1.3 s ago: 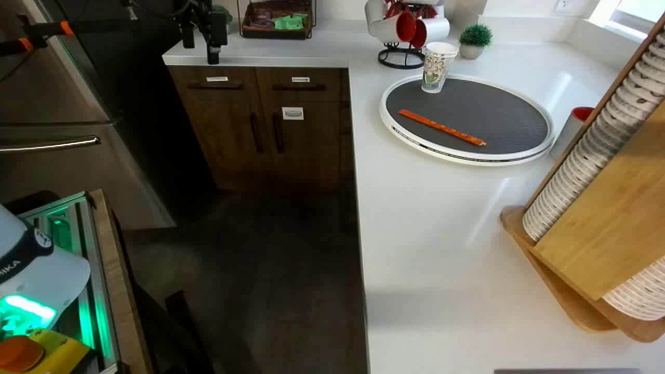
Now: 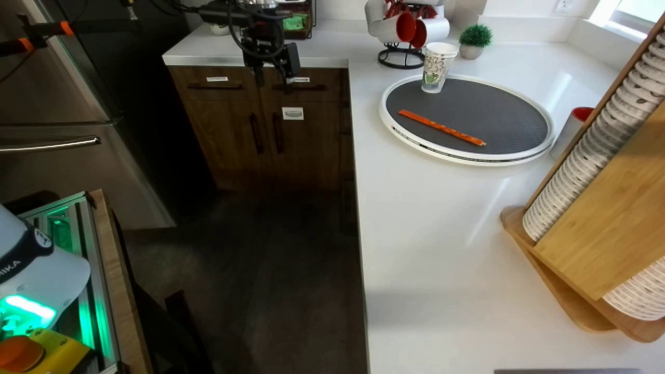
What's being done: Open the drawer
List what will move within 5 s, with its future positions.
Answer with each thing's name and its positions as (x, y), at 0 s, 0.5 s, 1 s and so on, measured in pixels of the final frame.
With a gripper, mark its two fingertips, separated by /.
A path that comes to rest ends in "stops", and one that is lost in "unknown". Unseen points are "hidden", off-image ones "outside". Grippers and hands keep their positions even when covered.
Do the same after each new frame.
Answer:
gripper: (290, 93)/(264, 87) (298, 121)/(271, 110) (301, 128)/(272, 121) (302, 163)/(272, 161) (313, 165)/(281, 164) (329, 176)/(298, 178) (345, 188)/(315, 190) (349, 189)/(320, 191) (348, 195)/(319, 197) (350, 203)/(321, 207) (349, 208)/(321, 213)

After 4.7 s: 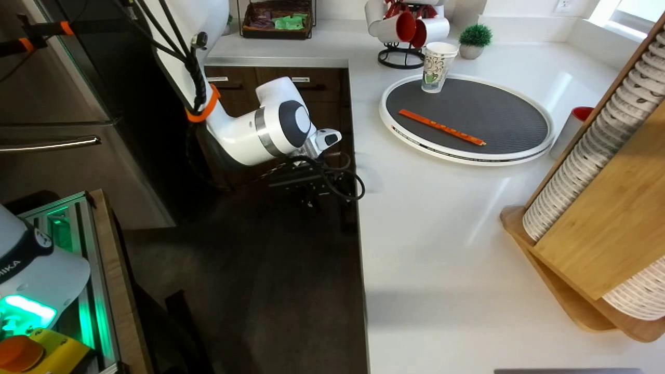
white drawer with dark wood front: hidden (395, 206) (380, 206) (362, 206) (344, 206) (331, 206) (320, 206) stops
gripper: (350, 207)/(321, 212) (345, 206)/(316, 210) (324, 203)/(294, 210) (311, 203)/(281, 210) (291, 185)/(265, 197) (275, 182)/(253, 196) (261, 145)/(245, 164) (240, 139)/(222, 151) (237, 96)/(219, 97) (224, 65)/(203, 49) (190, 49)/(174, 23)

